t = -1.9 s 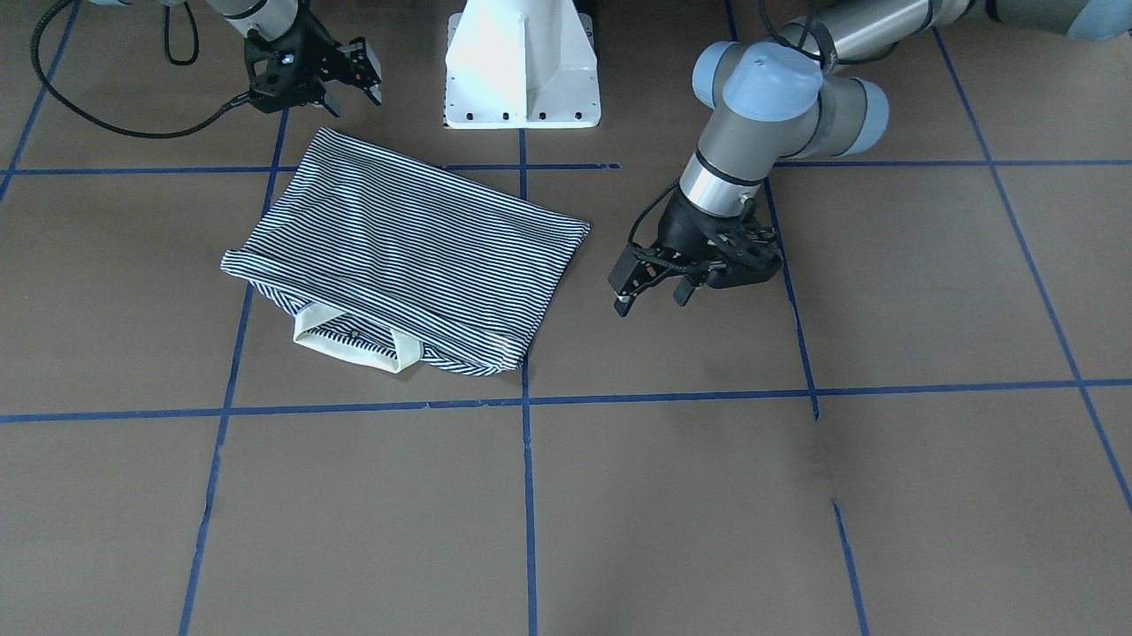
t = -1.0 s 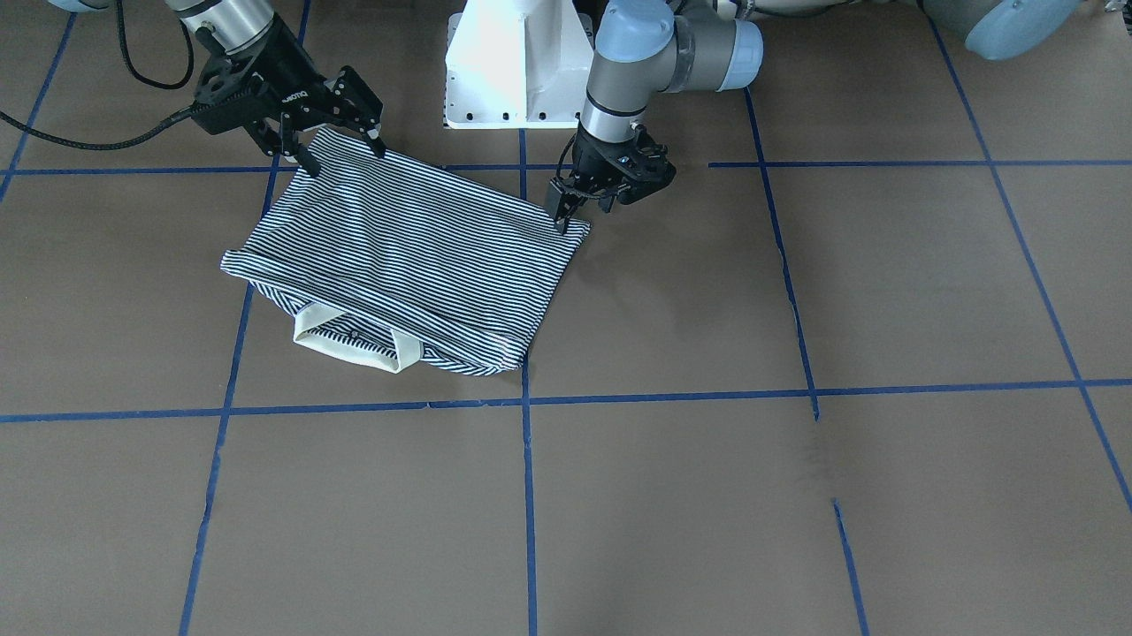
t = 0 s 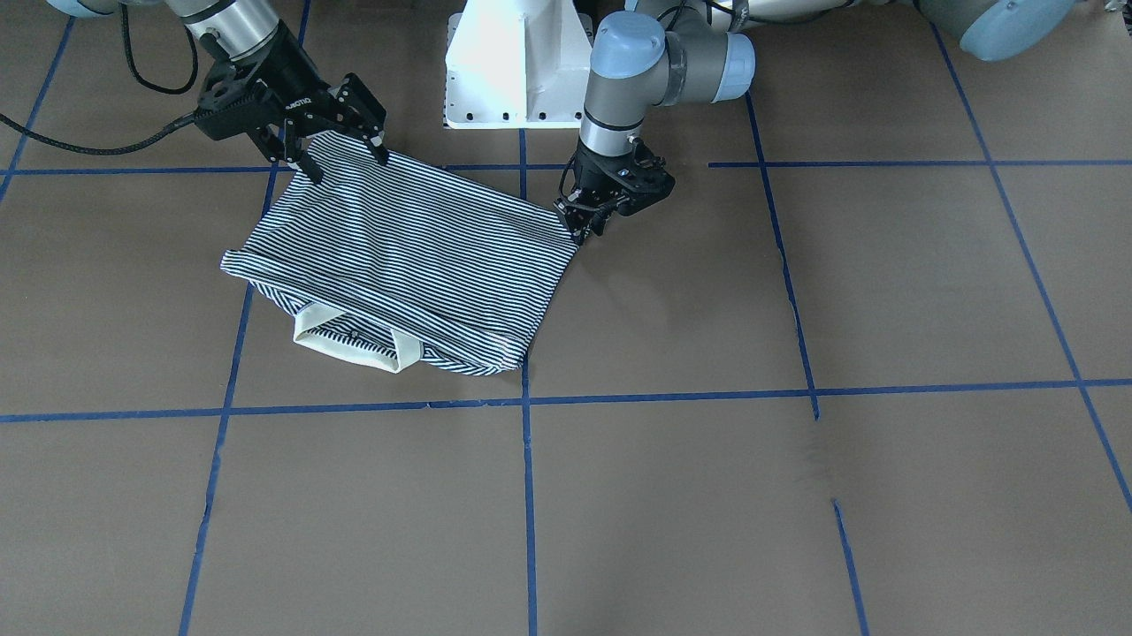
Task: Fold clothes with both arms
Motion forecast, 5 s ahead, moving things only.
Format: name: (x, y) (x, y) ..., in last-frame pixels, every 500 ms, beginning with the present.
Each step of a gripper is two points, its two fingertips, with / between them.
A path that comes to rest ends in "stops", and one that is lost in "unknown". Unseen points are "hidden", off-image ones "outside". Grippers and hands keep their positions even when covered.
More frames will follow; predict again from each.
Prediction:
striped shirt with white collar: (403, 256) (404, 258) (405, 260) (449, 281) (483, 306) (502, 332) (522, 359) stops
robot's left gripper: (595, 235)/(574, 245) (580, 239)/(580, 239) (588, 251)/(587, 251) (629, 313)/(629, 313) (655, 412)/(655, 412) (636, 500)/(635, 500) (631, 524)/(619, 527) (660, 522)/(602, 529) (700, 443)/(633, 448) (722, 385)/(655, 384) (723, 379)/(655, 379)
robot's right gripper: (385, 163)/(324, 181) (383, 164)/(322, 181) (381, 165)/(320, 182) (382, 166)/(321, 183) (384, 165)/(324, 182) (385, 165)/(325, 183) (386, 166)/(326, 183) (384, 192)/(322, 206) (419, 234)/(354, 241) (457, 251)/(395, 256) (462, 238)/(403, 242)

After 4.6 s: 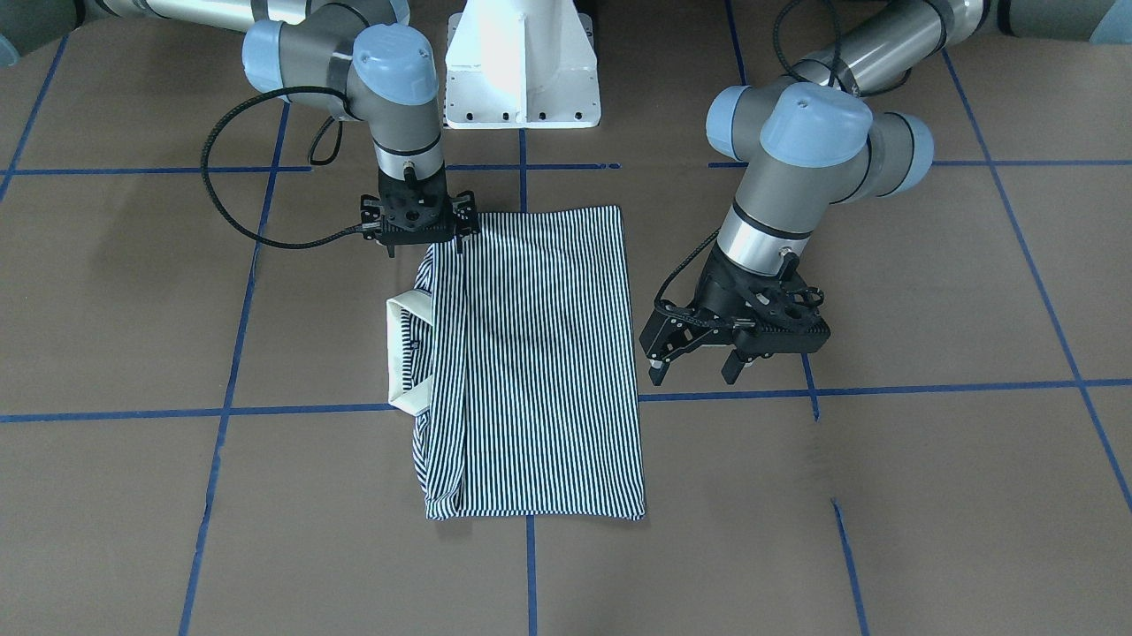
robot's right gripper: (458, 250)/(396, 254) (462, 238)/(404, 241) (460, 239)/(402, 242) (451, 239)/(393, 241) (427, 238)/(368, 239) (390, 237)/(329, 237) (436, 258)/(372, 262) (482, 297)/(422, 303) (465, 301)/(406, 308) (448, 299)/(388, 305) (408, 306)/(346, 312)

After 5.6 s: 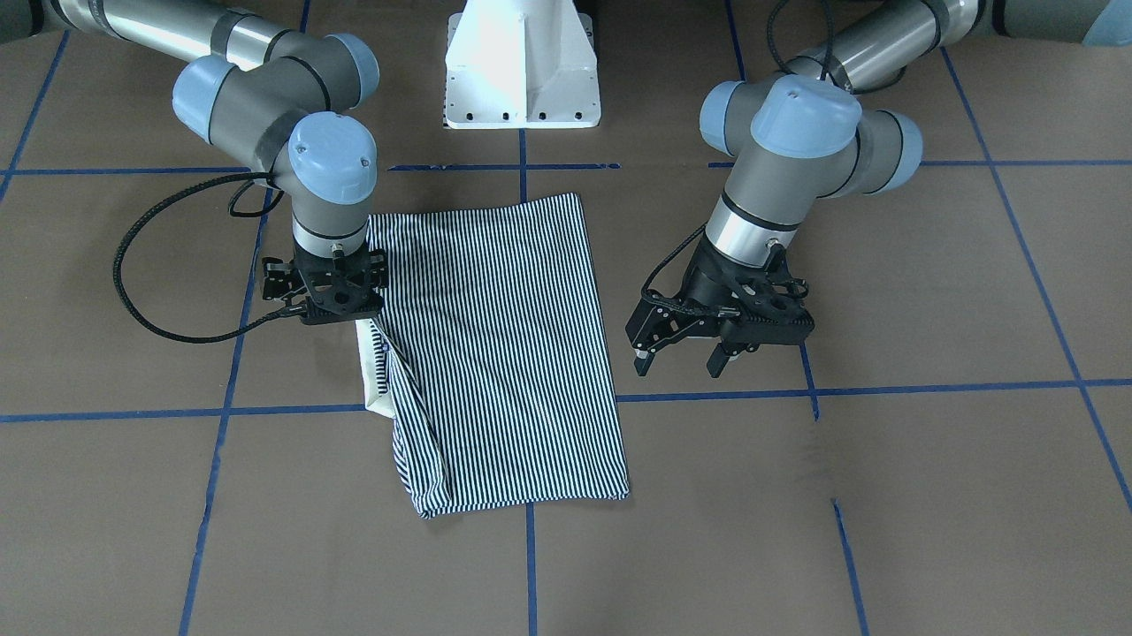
robot's left gripper: (707, 376)/(640, 373) (708, 374)/(640, 371) (702, 364)/(633, 358) (697, 357)/(627, 349) stops
robot's right gripper: (358, 299)/(292, 307) (419, 335)/(353, 346) (435, 366)/(370, 380) (422, 383)/(357, 399) (425, 386)/(360, 402) (422, 388)/(357, 404) (408, 396)/(342, 413) (386, 408)/(318, 426) (314, 440)/(238, 464) (403, 461)/(329, 486) (455, 471)/(386, 496)

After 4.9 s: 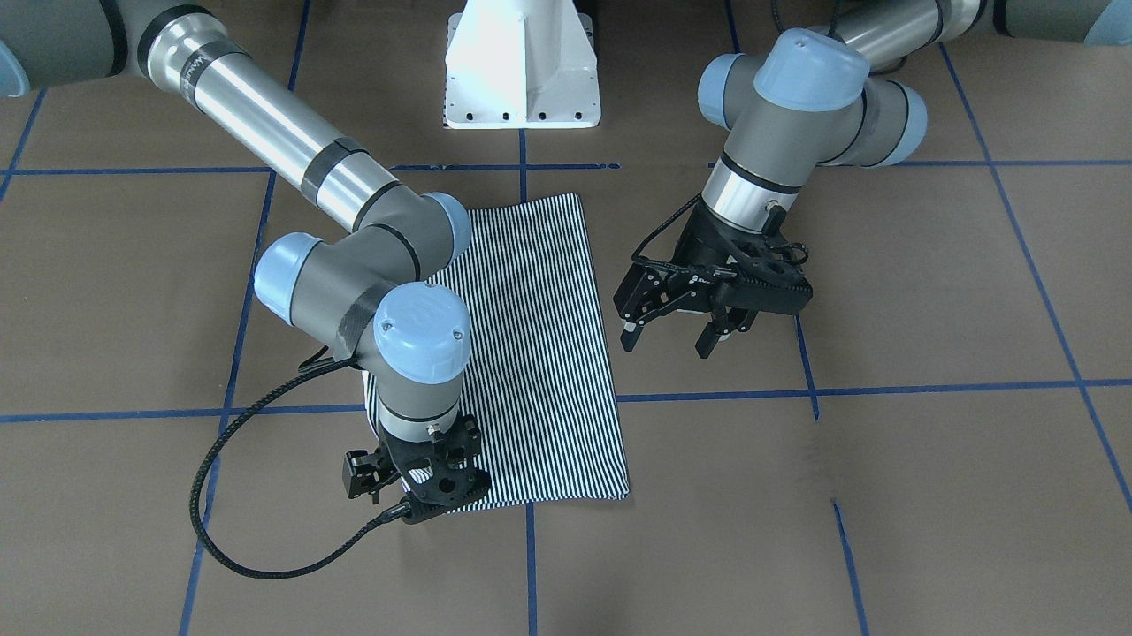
robot's left gripper: (696, 356)/(626, 348) (697, 356)/(627, 348) (697, 356)/(627, 348) (696, 355)/(626, 348) (692, 353)/(623, 345) (650, 289)/(592, 294) (608, 215)/(562, 235) (589, 198)/(548, 223) (585, 199)/(549, 221) (582, 198)/(549, 218) (575, 205)/(558, 215)
robot's right gripper: (448, 472)/(378, 497) (453, 476)/(386, 500) (438, 491)/(370, 514) (383, 517)/(310, 544) (355, 525)/(278, 558) (363, 429)/(285, 456) (332, 329)/(257, 344) (325, 303)/(251, 312) (328, 301)/(254, 310) stops

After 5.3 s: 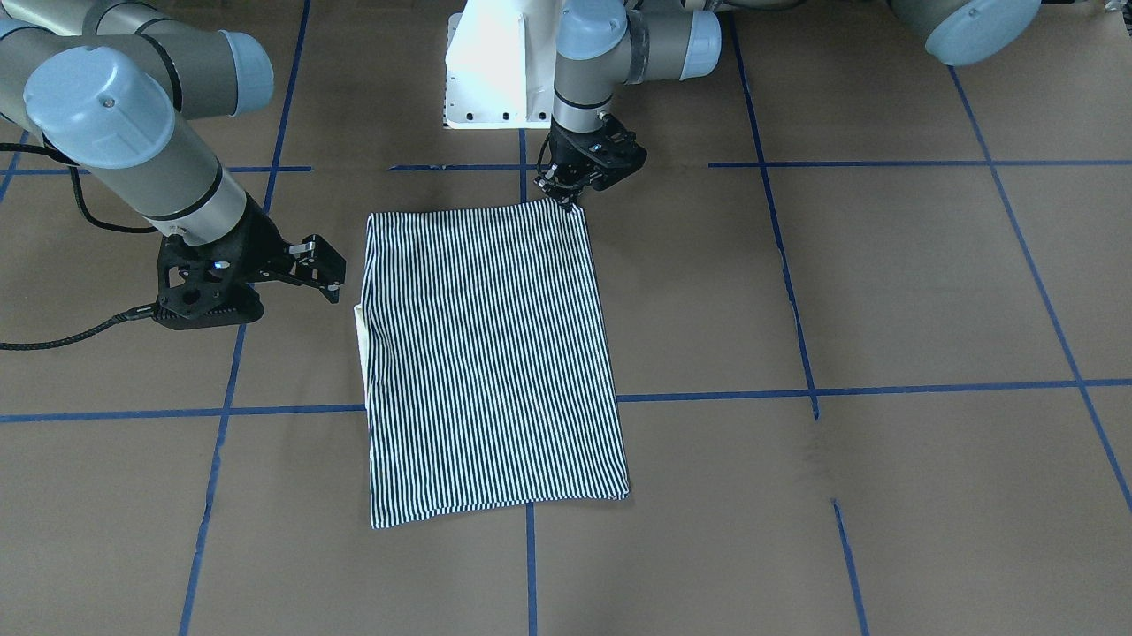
striped shirt with white collar: (486, 360) (488, 357) (490, 354) (491, 351) (492, 349) (493, 348) (493, 347) (494, 346) (495, 344) (497, 341) (503, 320)
robot's left gripper: (567, 209)/(565, 210) (568, 192)/(567, 193) (569, 189)/(567, 190) (563, 183)/(561, 184) (559, 178)/(557, 178) (558, 176)/(556, 177) (558, 176)/(556, 177) (558, 176)/(556, 176) (556, 176)/(555, 176) (556, 175)/(555, 176) (562, 153)/(560, 154)
robot's right gripper: (334, 297)/(261, 306) (363, 276)/(296, 271) (435, 248)/(385, 222) (455, 237)/(415, 206) (443, 242)/(405, 210) (437, 247)/(400, 215) (437, 244)/(407, 218) (438, 242)/(413, 221) (437, 237)/(426, 228) (438, 231)/(435, 228) (448, 210)/(445, 208)

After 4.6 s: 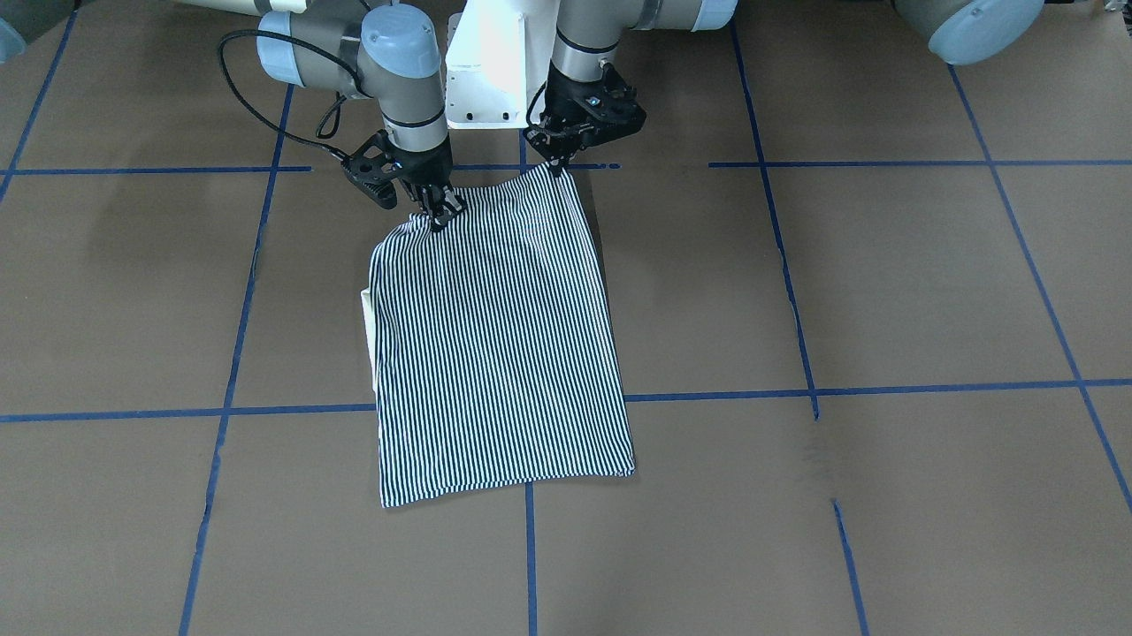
striped shirt with white collar: (497, 341) (504, 316) (512, 292) (517, 282) (519, 302) (520, 323) (520, 341) (524, 351) (529, 360) stops
robot's left gripper: (557, 175)/(555, 175) (560, 146)/(558, 146) (563, 108)/(561, 108) (581, 127)/(580, 127) (596, 186)/(595, 186) (609, 223)/(608, 224) (618, 299)/(616, 300) (736, 419)/(703, 441) (760, 396)/(708, 426) (768, 355)/(713, 378) (772, 347)/(717, 369)
robot's right gripper: (439, 229)/(436, 226) (452, 202)/(449, 200) (469, 164)/(465, 162) (466, 195)/(462, 193) (472, 255)/(468, 252) (477, 297)/(473, 294) (485, 353)/(481, 351) (467, 440)/(435, 413) (468, 448)/(415, 411) (474, 412)/(412, 392) (455, 411)/(389, 403)

